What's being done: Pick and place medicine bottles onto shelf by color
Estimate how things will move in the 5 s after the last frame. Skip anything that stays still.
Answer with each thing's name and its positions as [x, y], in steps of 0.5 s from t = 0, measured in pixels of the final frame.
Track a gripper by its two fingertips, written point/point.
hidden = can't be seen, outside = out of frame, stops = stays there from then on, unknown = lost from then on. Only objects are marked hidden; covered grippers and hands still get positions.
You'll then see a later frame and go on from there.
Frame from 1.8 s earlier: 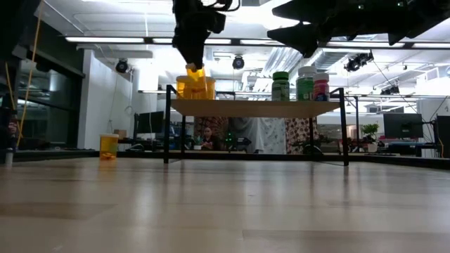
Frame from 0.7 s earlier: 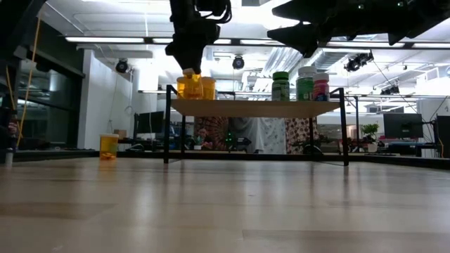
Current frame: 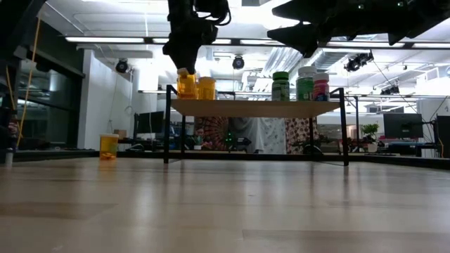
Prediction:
robot's left gripper: [185, 79]/[191, 76] [186, 79]/[193, 75] [186, 79]/[193, 76] [187, 77]/[194, 74] [189, 75]/[195, 71] [210, 32]/[220, 26] [184, 12]/outside [143, 28]/[138, 9] [143, 31]/[139, 12] [143, 31]/[139, 13] [125, 91]/[136, 81]

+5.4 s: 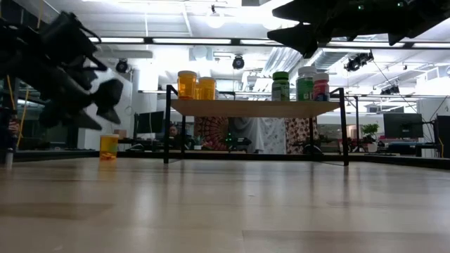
amber pill bottle with label: [108, 147] [108, 147] [108, 147] [105, 147] [104, 147] [110, 145] [121, 135] [131, 98] [136, 61] [163, 27] [218, 53]
robot's left gripper: [103, 127]/[120, 122] [97, 139]/[116, 139] [97, 140]/[117, 141] [97, 144]/[117, 144] [95, 148]/[114, 147] [99, 148]/[114, 148] [119, 141]/[133, 138] [130, 99]/[141, 95] [137, 63]/[145, 55] [164, 27]/[173, 18] [217, 53]/[230, 49]
robot's right gripper: [273, 15]/[268, 35] [271, 20]/[268, 39] [271, 20]/[268, 40] [271, 20]/[268, 40] [271, 20]/[268, 40] [271, 20]/[268, 40] [271, 23]/[268, 42] [272, 24]/[269, 43] [271, 24]/[269, 42] [272, 4]/[268, 25] outside/[277, 6]

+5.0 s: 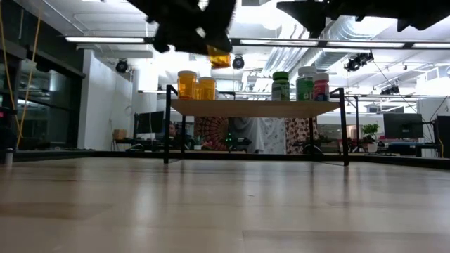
amber pill bottle with label: [218, 53] [219, 77] [216, 83] [216, 85] [222, 81] [226, 80] [226, 81] [227, 84] stops
robot's left gripper: [217, 53]/[230, 49] [217, 78]/[230, 76] [211, 91]/[224, 89] [213, 90]/[226, 88] [218, 86]/[231, 83] [227, 82]/[240, 78] [225, 83]/[238, 80] [221, 88]/[238, 86] [224, 71]/[242, 66] [215, 21]/[230, 13] [152, 32]/[159, 24]

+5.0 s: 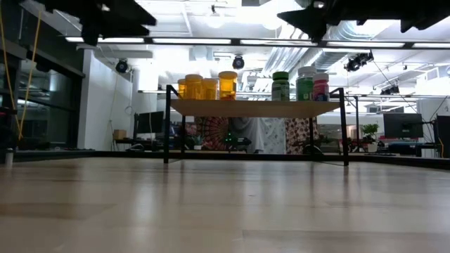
amber pill bottle with label: [228, 86] [228, 86] [228, 86] [228, 86] [228, 86] [228, 87] [227, 87] [223, 87] [219, 87] stops
robot's left gripper: [152, 32]/[159, 24] outside outside outside outside stops
robot's right gripper: outside/[276, 14] [242, 64]/[243, 66] [237, 87]/[237, 87] [229, 82]/[229, 82] [230, 85]/[230, 85] [228, 82]/[228, 82] [236, 94]/[236, 94] [239, 87]/[239, 87] [227, 76]/[227, 76] [230, 85]/[230, 85] [226, 92]/[226, 92]

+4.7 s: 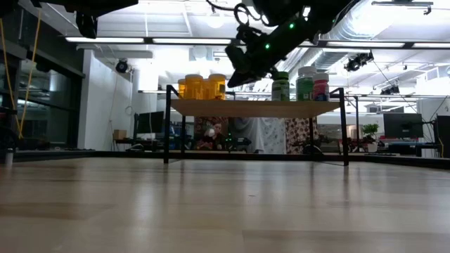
robot's left gripper: outside outside outside outside [139, 3]/[139, 3] [139, 7]/[139, 7] [142, 44]/[142, 44] [126, 42]/[126, 42] [117, 48]/[117, 48] [112, 50]/[112, 50] [114, 52]/[114, 52]
robot's right gripper: [230, 86]/[230, 86] [225, 90]/[225, 90] [229, 92]/[229, 92] [264, 62]/[264, 62] [291, 12]/[291, 12] [292, 10]/[292, 10] [292, 11]/[292, 11] [292, 15]/[292, 15] [292, 14]/[292, 14] [300, 14]/[300, 14] [310, 36]/[310, 36]

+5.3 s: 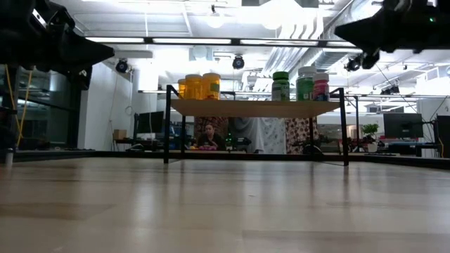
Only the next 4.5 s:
robot's right gripper: [332, 31]/[332, 31] [349, 33]/[349, 33] [348, 46]/[348, 46] [346, 66]/[346, 66] stops

